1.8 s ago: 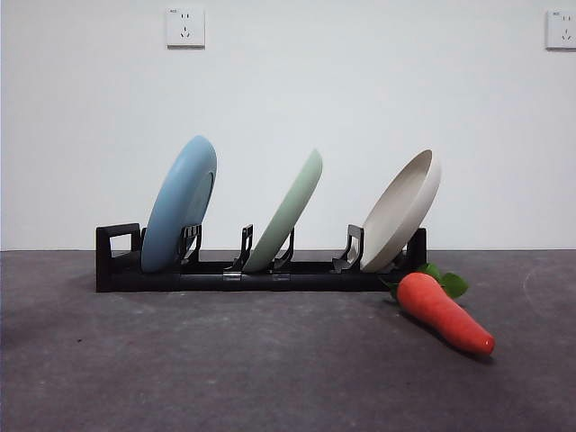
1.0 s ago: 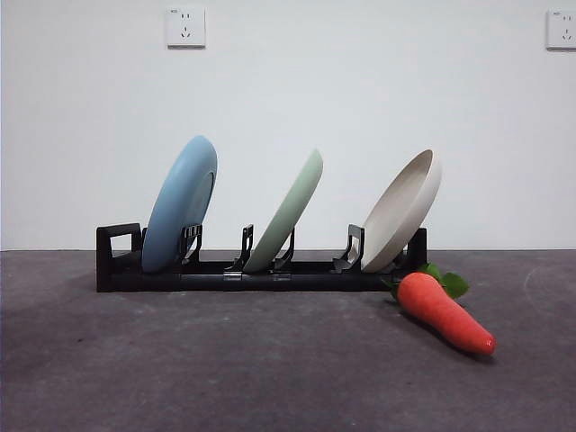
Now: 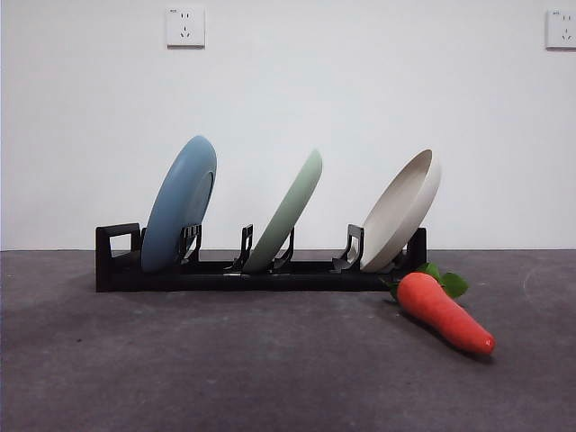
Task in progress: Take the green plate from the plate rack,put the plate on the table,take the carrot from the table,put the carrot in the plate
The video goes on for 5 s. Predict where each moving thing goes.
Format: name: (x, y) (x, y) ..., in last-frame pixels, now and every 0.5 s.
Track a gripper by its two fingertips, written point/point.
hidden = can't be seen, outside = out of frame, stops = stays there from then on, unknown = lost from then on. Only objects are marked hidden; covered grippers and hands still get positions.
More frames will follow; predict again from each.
green plate: (284, 212) (284, 212) (285, 212) (289, 194) (298, 129) (243, 180) (220, 251) (240, 319) stops
orange carrot with green leaves: (441, 309) (441, 309) (441, 309) (441, 309) (441, 309) (441, 309) (441, 309) (441, 309) (441, 309) (441, 309) (456, 310)
left gripper: outside (285, 148)/(344, 137) (291, 190)/(332, 190) (297, 158)/(322, 161) (302, 78)/(321, 81) (264, 156)/(274, 167) (241, 254)/(245, 273) (254, 328)/(262, 360) (306, 162)/(331, 191) outside outside
right gripper: outside outside outside outside outside outside outside outside (465, 123)/(551, 178) (394, 275)/(479, 284) (406, 307)/(454, 296)

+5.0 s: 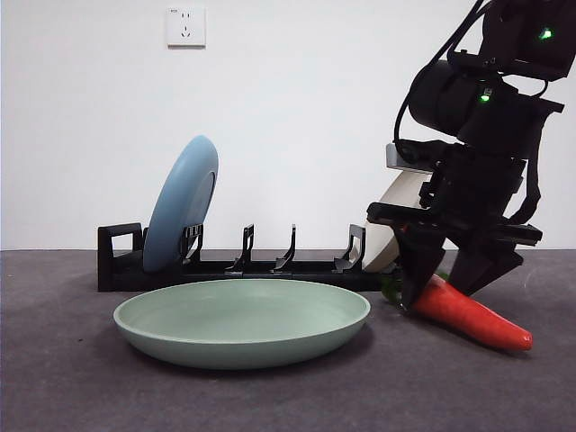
orange carrot with green leaves: (456, 311) (393, 206) (313, 262) (265, 298) stops
right gripper: (407, 308)/(453, 296) (351, 195)/(398, 194) (277, 253)/(326, 257) (225, 280)/(288, 294) (331, 185)/(404, 221) (515, 50)/(574, 108) outside outside outside outside outside

